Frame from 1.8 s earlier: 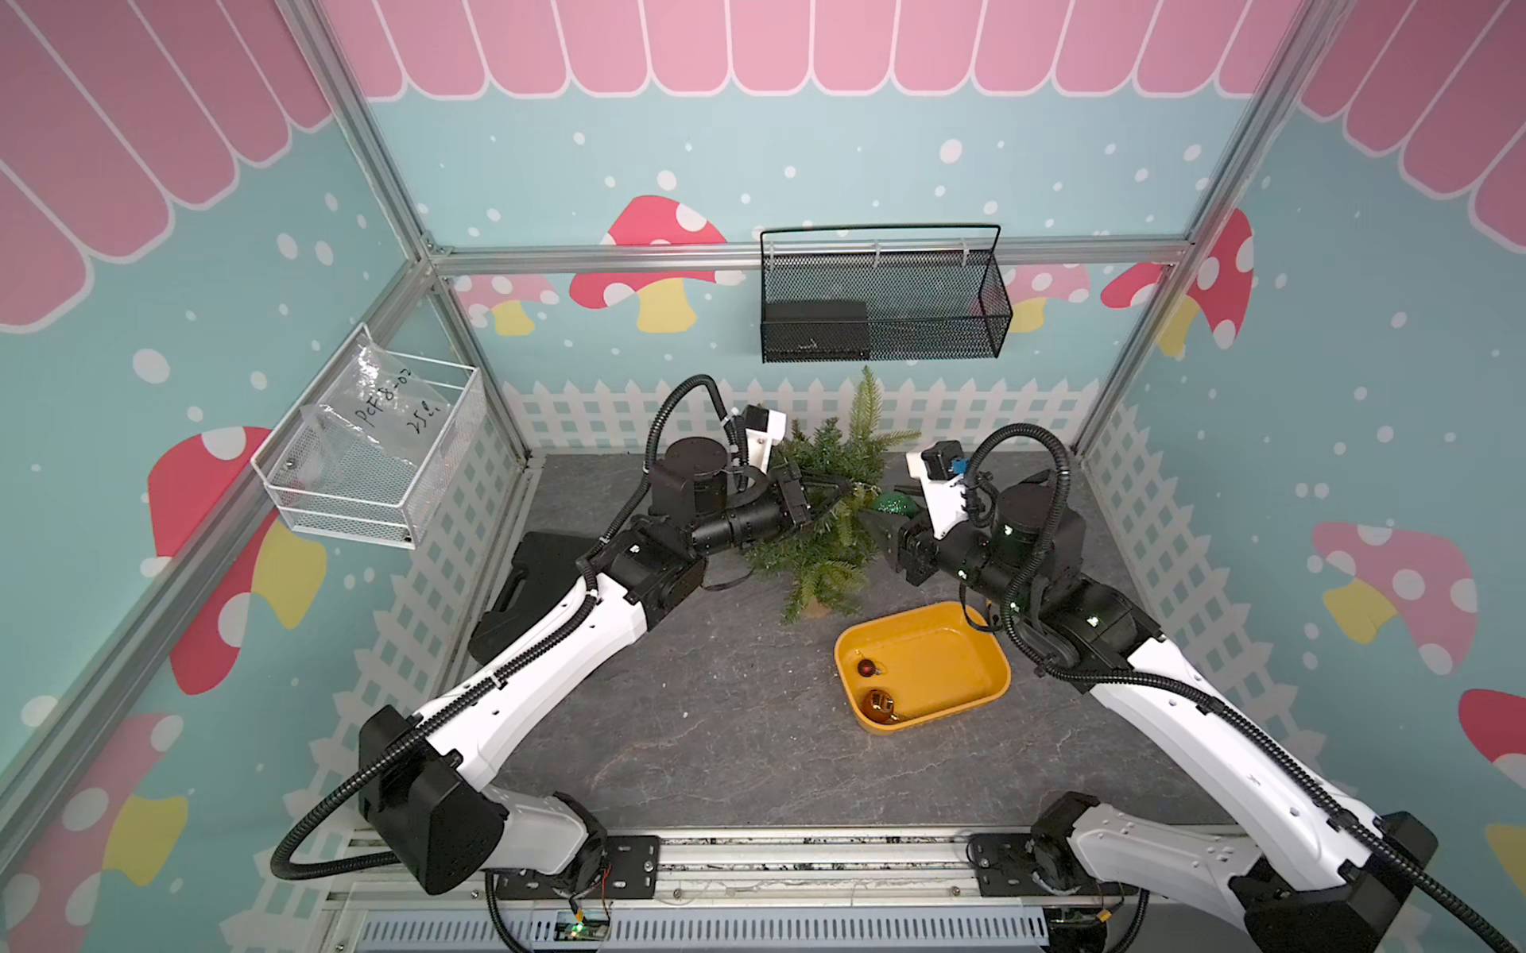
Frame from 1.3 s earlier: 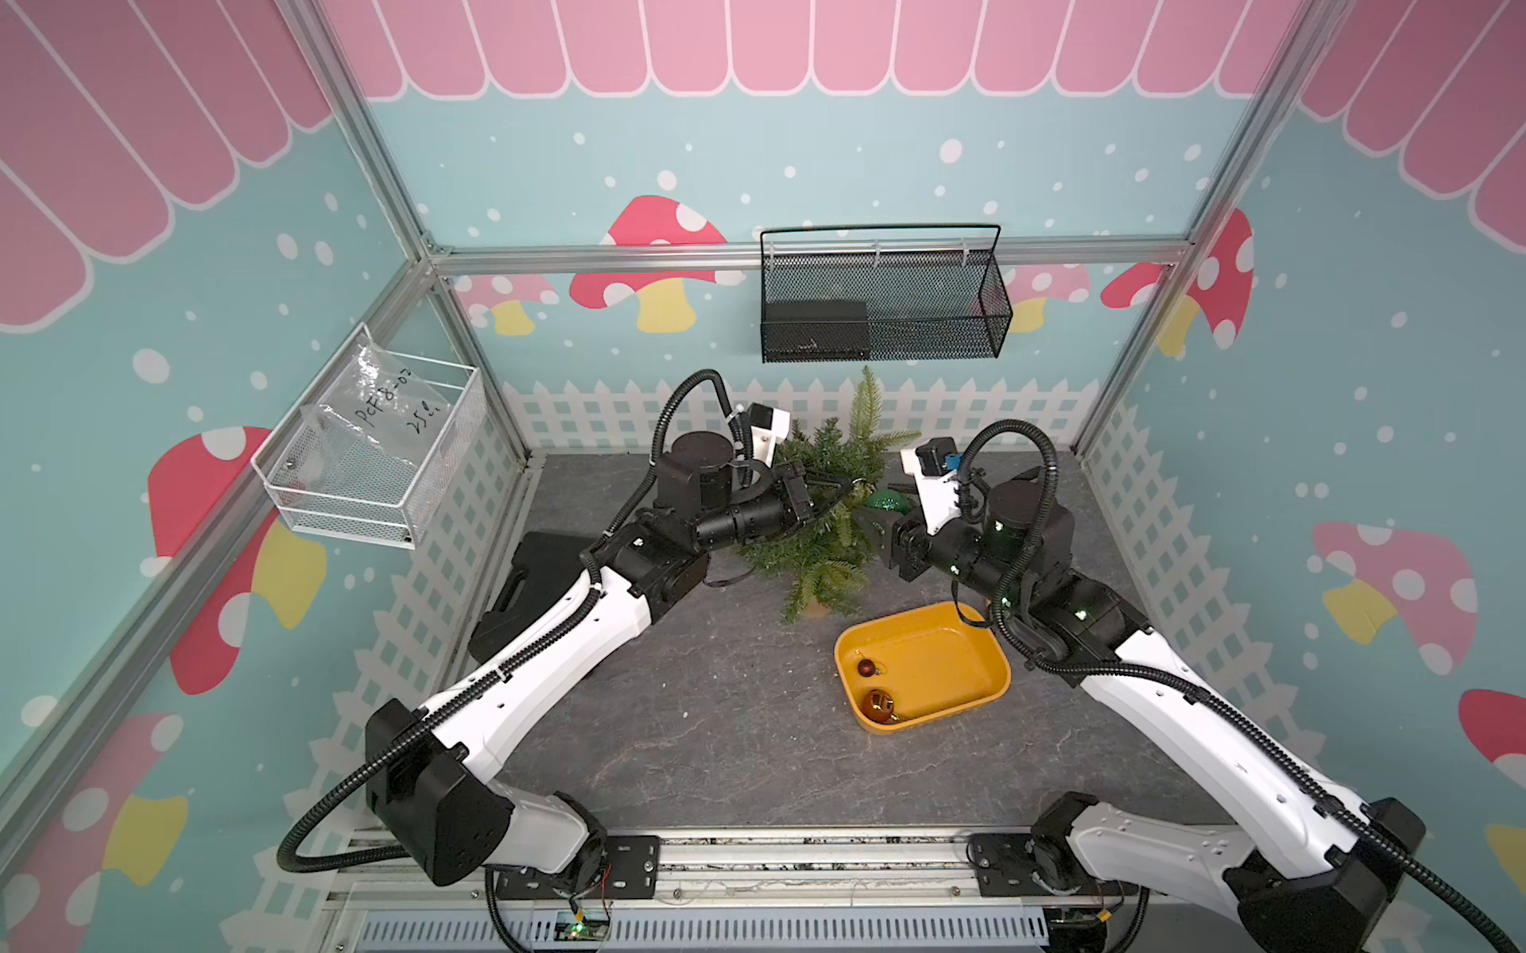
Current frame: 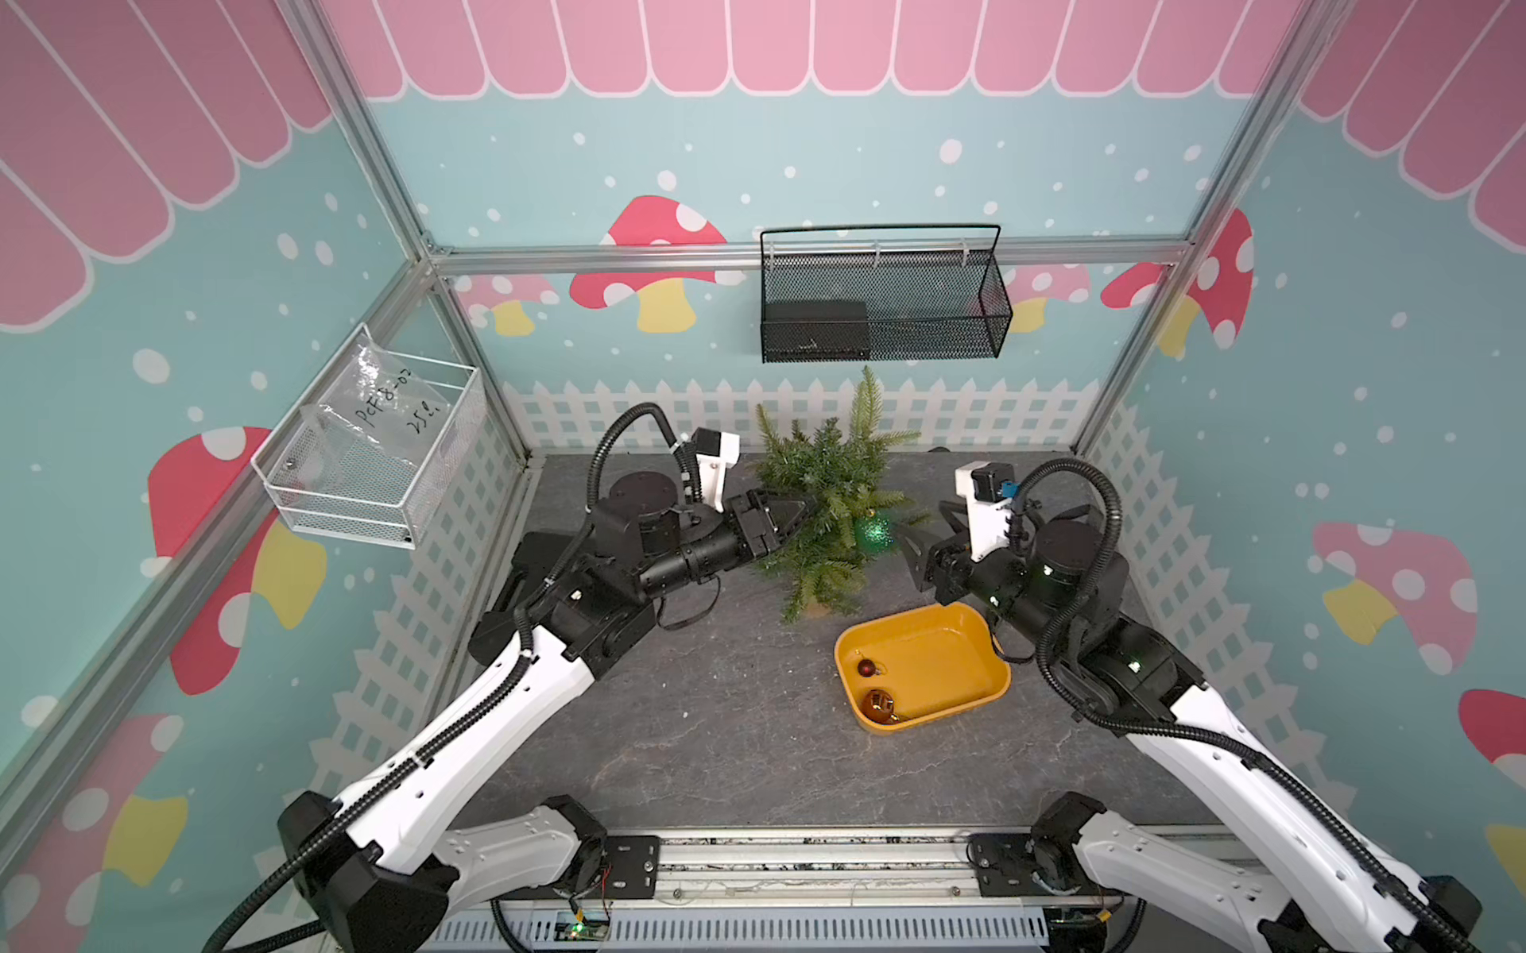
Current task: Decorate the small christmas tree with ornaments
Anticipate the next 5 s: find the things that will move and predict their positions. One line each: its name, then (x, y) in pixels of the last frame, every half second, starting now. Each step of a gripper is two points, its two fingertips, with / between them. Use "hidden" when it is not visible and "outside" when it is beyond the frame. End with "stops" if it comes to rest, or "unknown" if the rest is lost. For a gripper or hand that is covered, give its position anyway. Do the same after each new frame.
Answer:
left gripper: (806, 496)/(808, 510) (775, 596)/(775, 605) (777, 637)/(775, 646) (770, 650)/(768, 660) (766, 650)/(764, 660) (761, 650)/(758, 660) (770, 624)/(768, 634) (794, 574)/(792, 586) (777, 510)/(777, 522) (813, 448)/(813, 460) (820, 448)/(820, 458)
right gripper: (911, 519)/(899, 538) (935, 612)/(937, 631) (894, 656)/(900, 675) (863, 662)/(873, 681) (861, 660)/(869, 675) (861, 660)/(868, 672) (868, 641)/(873, 653) (877, 581)/(877, 593) (842, 484)/(842, 498) (851, 403)/(849, 417) (857, 399)/(854, 412)

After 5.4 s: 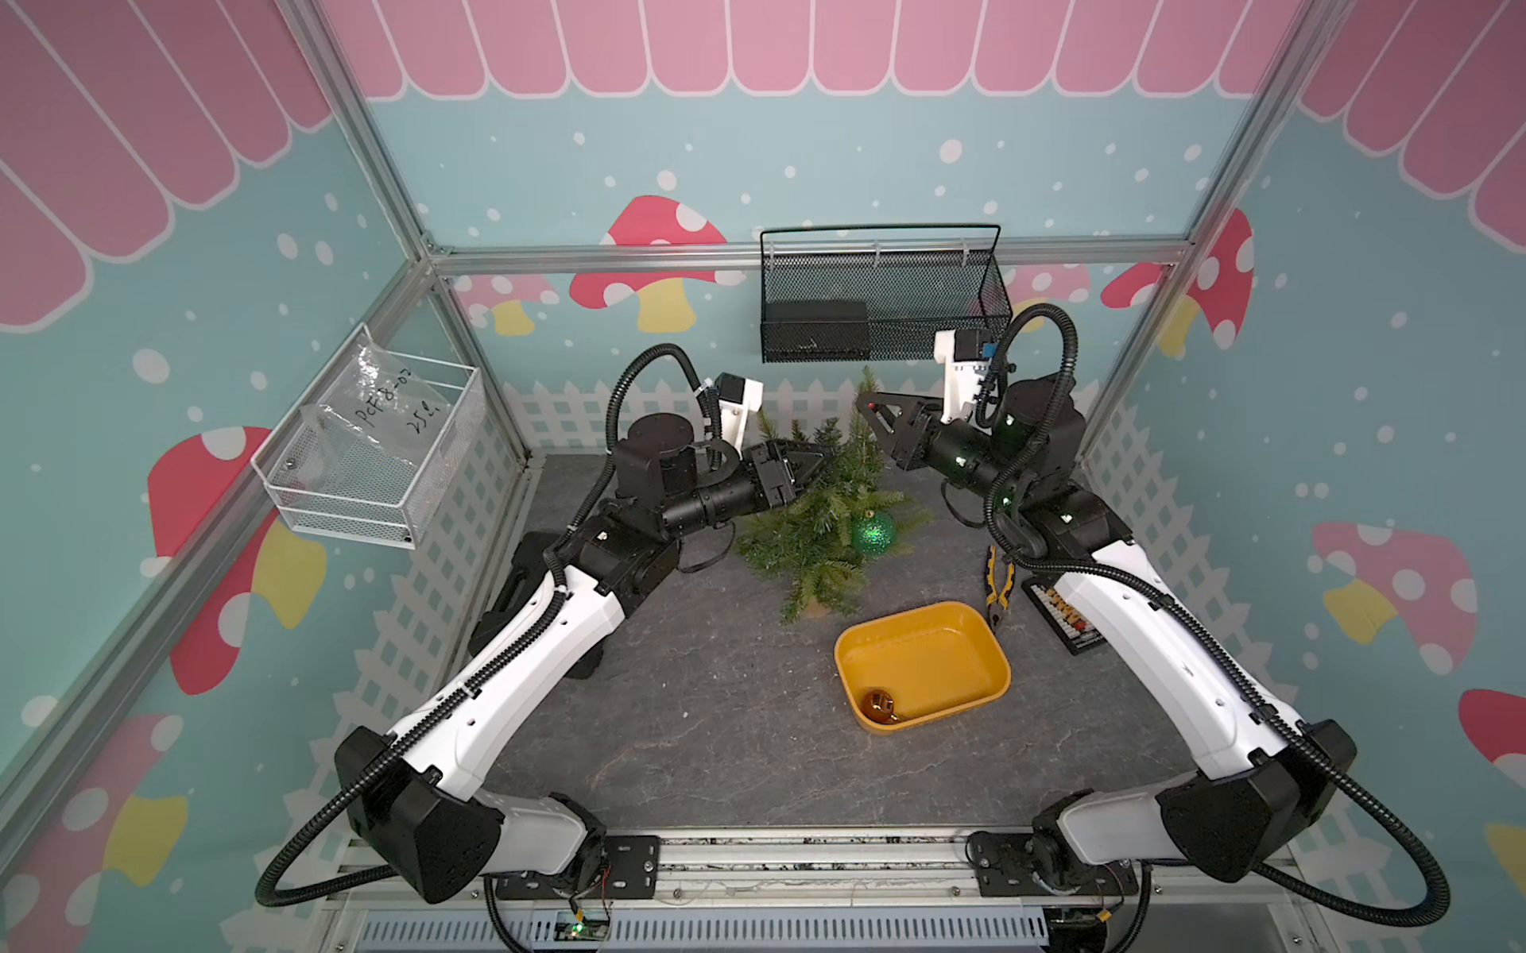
left gripper: (825, 448)/(825, 457) (823, 453)/(823, 463) (821, 459)/(821, 468) (813, 473)/(813, 483) (794, 500)/(794, 511) (772, 543)/(772, 553) (780, 621)/(778, 632) (785, 659)/(781, 671) (781, 662)/(777, 674) stops
right gripper: (861, 395)/(858, 407) (870, 403)/(868, 416) (879, 410)/(877, 424) (896, 428)/(893, 441) (926, 460)/(919, 471) (956, 512)/(947, 522) (944, 602)/(941, 617) (901, 664)/(904, 684) (883, 685)/(887, 707) (881, 681)/(888, 705) (889, 668)/(895, 692)

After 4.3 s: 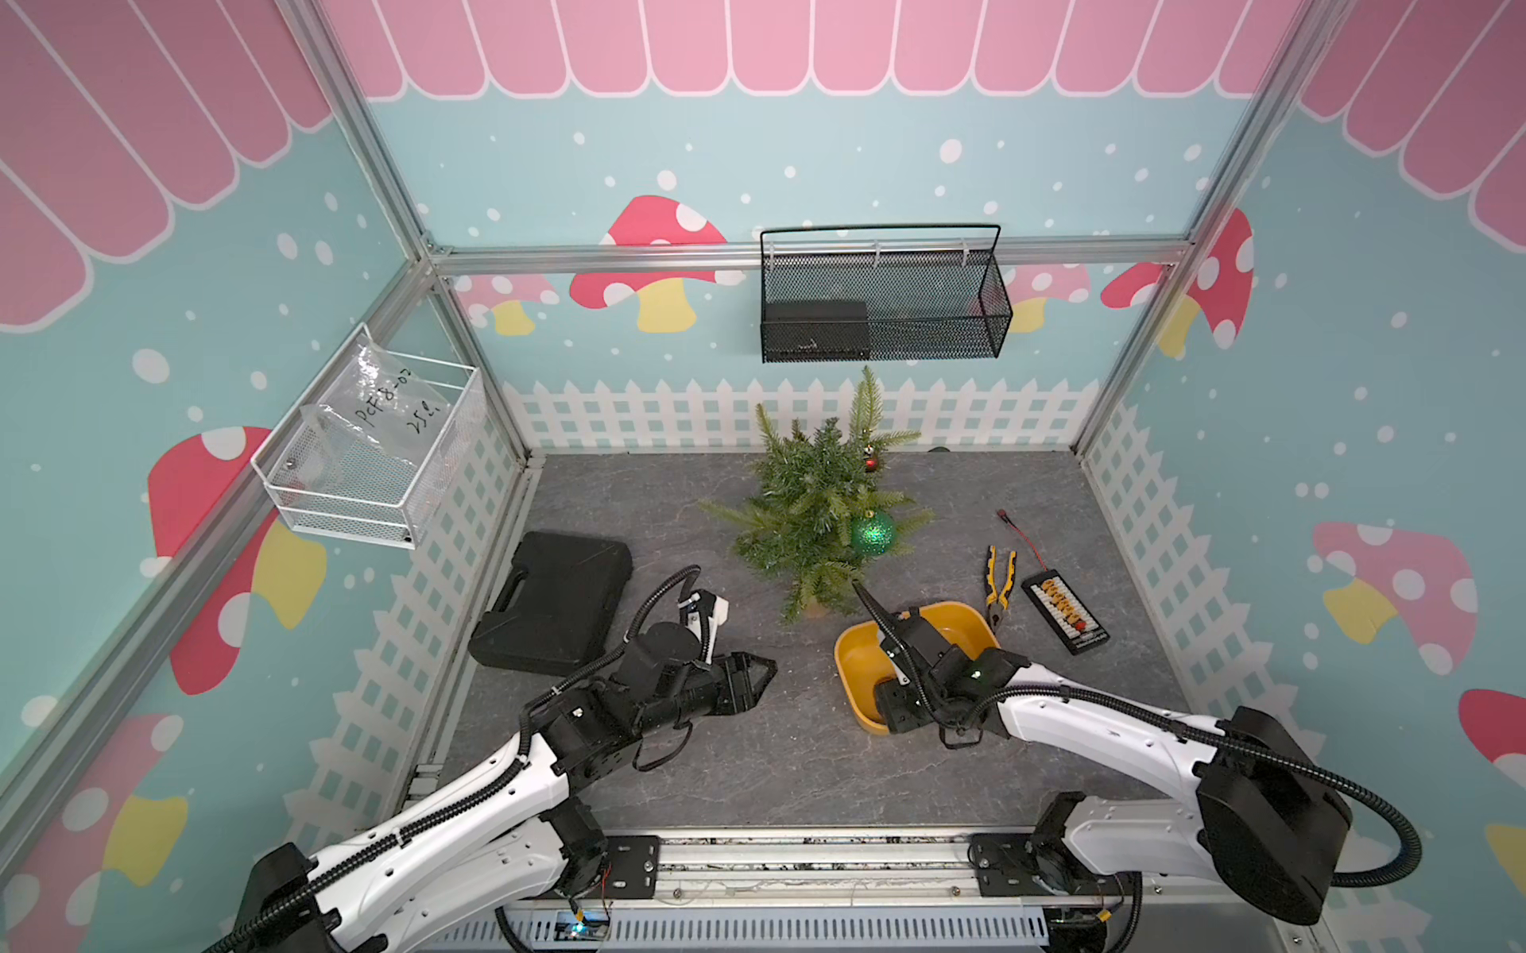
copper ball ornament: hidden hidden hidden hidden (939, 574) (934, 495) (901, 439) (854, 410) (809, 426) stops
left gripper: (775, 662)/(772, 674) (773, 662)/(771, 673) (771, 662)/(769, 672) (778, 643)/(776, 654) (795, 596)/(793, 608) (808, 548)/(806, 560) (804, 508)/(803, 520) (799, 482)/(798, 494) (821, 495)/(821, 507) stops
right gripper: (877, 686)/(885, 710) (886, 673)/(892, 697) (894, 661)/(899, 684) (912, 630)/(912, 654) (939, 566)/(925, 584) (939, 488)/(918, 504) (905, 434)/(885, 450) (856, 409)/(839, 424) (814, 427)/(797, 442) stops

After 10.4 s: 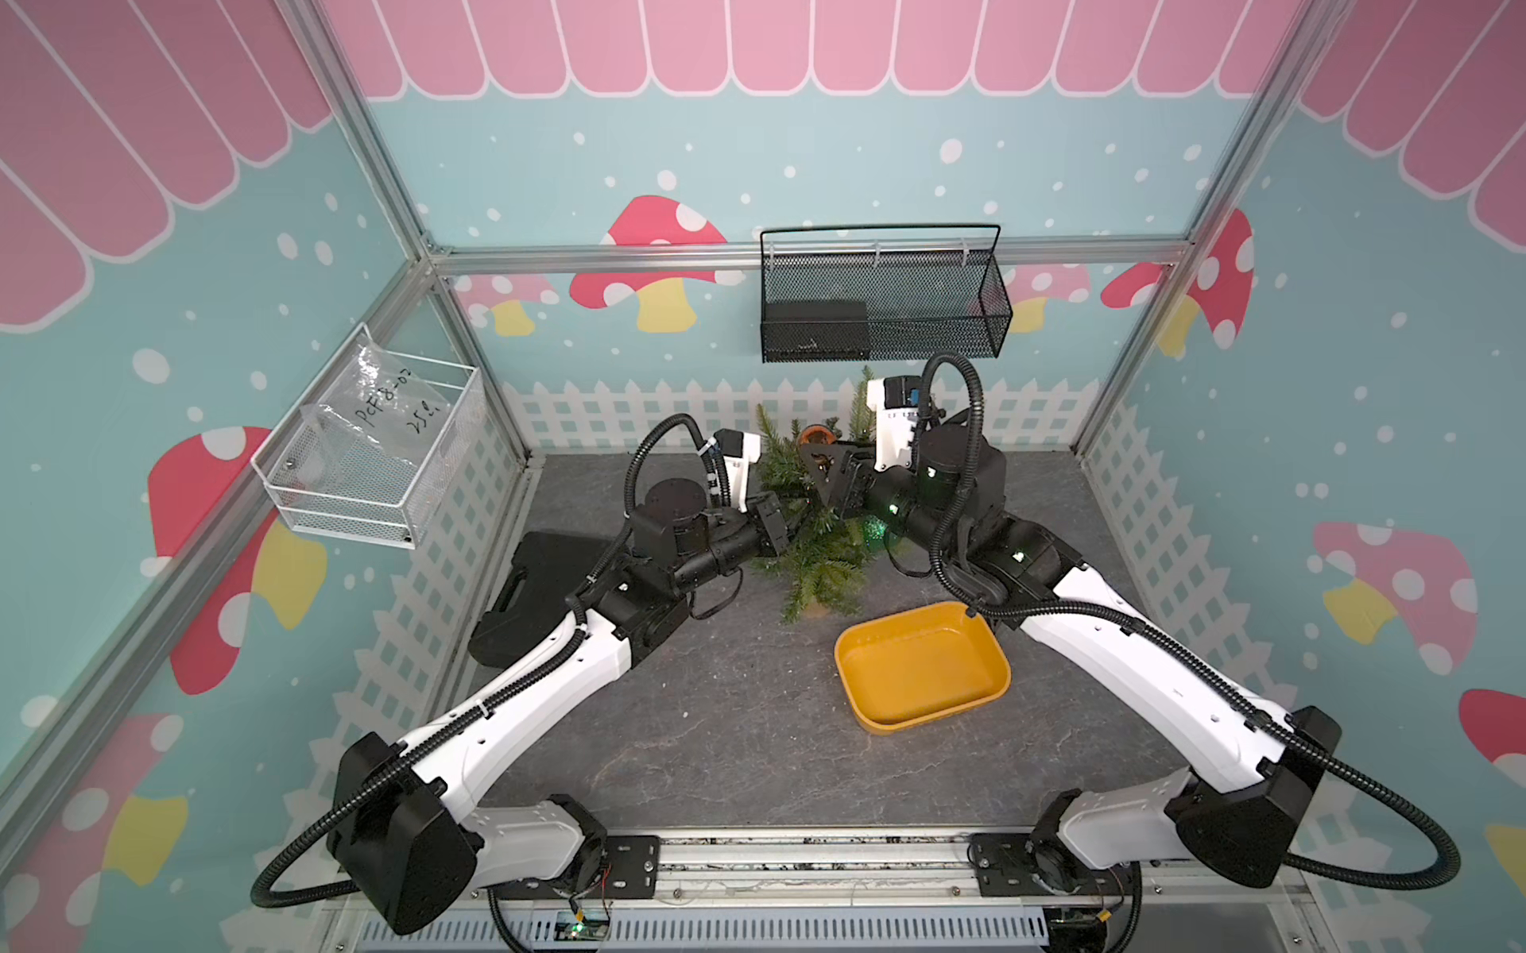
left gripper: (808, 498)/(808, 507) (807, 494)/(807, 504) (807, 492)/(807, 502) (808, 490)/(808, 499) (810, 488)/(810, 498) (811, 488)/(811, 498) (808, 487)/(808, 497) (803, 484)/(805, 495) (799, 482)/(804, 493) (798, 448)/(802, 465) (811, 424)/(809, 446)
right gripper: (818, 443)/(801, 455) (819, 437)/(802, 449) (815, 434)/(799, 446) (819, 433)/(802, 445) (828, 436)/(811, 448) (834, 437)/(815, 449) (829, 437)/(813, 450) (818, 438)/(803, 453) (807, 440)/(791, 457) (847, 434)/(836, 448) (883, 444)/(871, 460)

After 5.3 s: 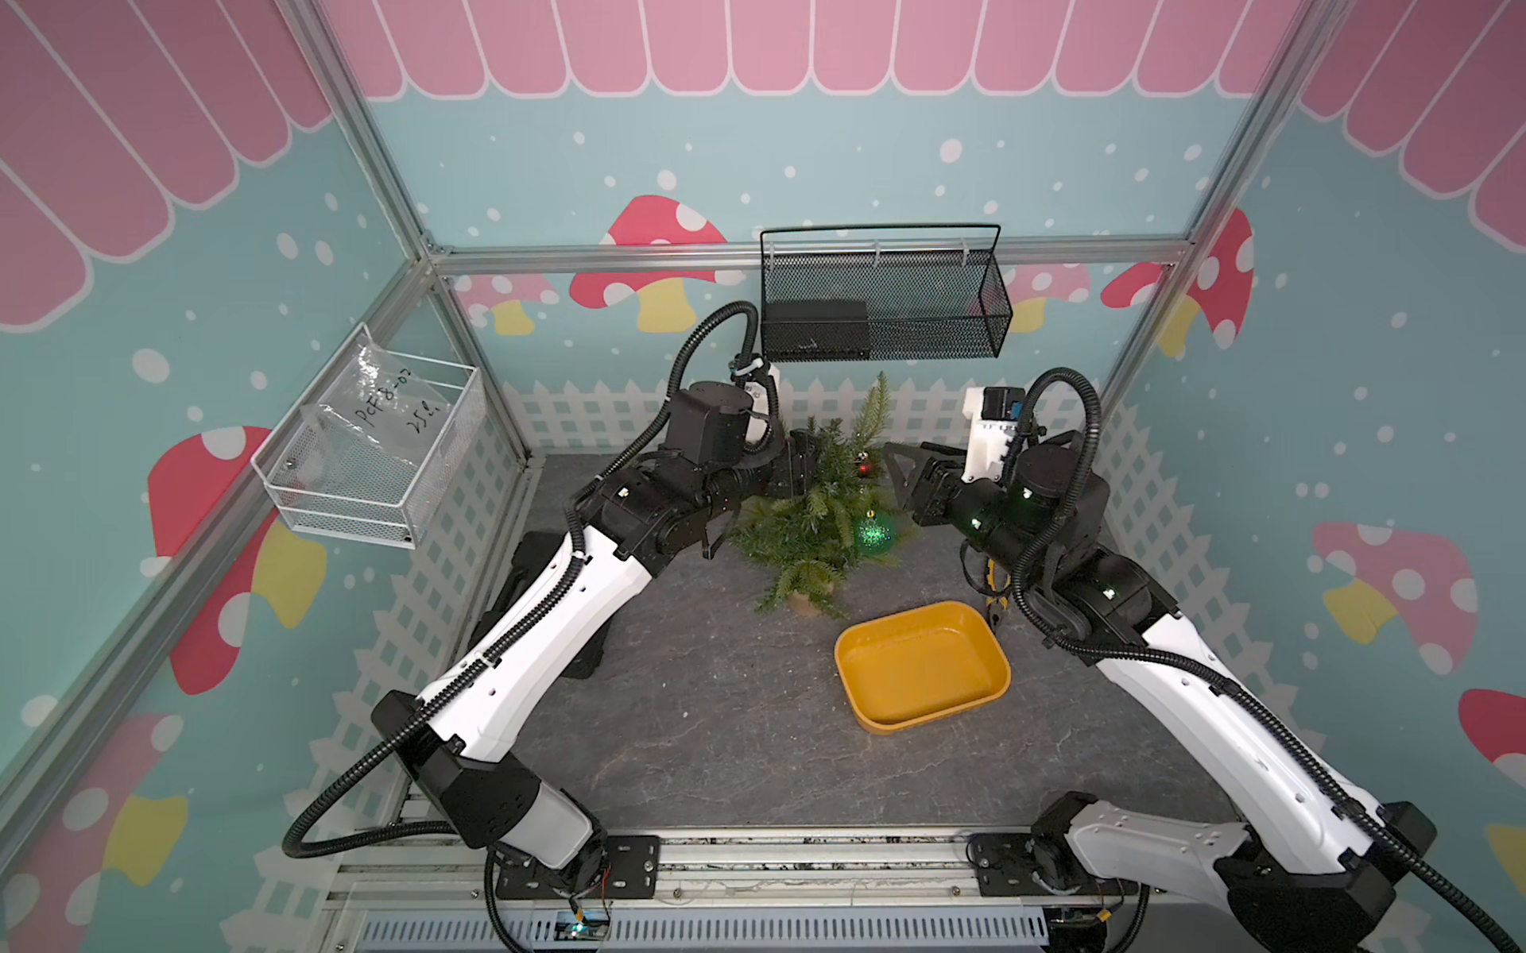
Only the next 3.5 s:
left gripper: (813, 438)/(811, 460) (785, 448)/(785, 472) (777, 506)/(774, 532) (762, 567)/(758, 593) (732, 631)/(727, 658) (649, 584)/(660, 619) (634, 574)/(646, 610) (641, 572)/(653, 608)
right gripper: (897, 443)/(885, 457) (901, 441)/(889, 455) (913, 486)/(895, 509) (927, 544)/(910, 572) (947, 624)/(944, 653) (1140, 624)/(1125, 648) (1164, 660)/(1142, 681) (1144, 622)/(1130, 648)

